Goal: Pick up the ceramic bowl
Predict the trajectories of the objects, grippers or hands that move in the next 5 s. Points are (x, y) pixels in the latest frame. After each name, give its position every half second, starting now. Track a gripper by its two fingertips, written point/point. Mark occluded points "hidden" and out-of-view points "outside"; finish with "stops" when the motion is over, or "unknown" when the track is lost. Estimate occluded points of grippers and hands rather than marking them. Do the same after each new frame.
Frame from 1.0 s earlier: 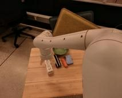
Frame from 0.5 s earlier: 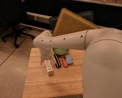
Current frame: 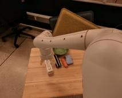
robot's right gripper: (42, 65)/(54, 64) (42, 65)/(54, 64) (42, 65)/(54, 64) (46, 52)/(57, 50) (47, 49)/(59, 47) (58, 50)/(69, 47) (64, 45)/(74, 42) (64, 45)/(74, 42) (65, 48)/(75, 46) (63, 48)/(71, 46) (64, 50)/(71, 47)

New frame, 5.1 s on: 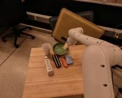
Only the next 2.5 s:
green ceramic bowl: (61, 49) (61, 49) (60, 49) (59, 49) (57, 50) (61, 50)
robot's right gripper: (64, 50)/(71, 47) (65, 48)/(72, 46) (64, 49)/(71, 47) (60, 52)/(66, 49) (63, 51)/(64, 51) (65, 47)/(66, 47)

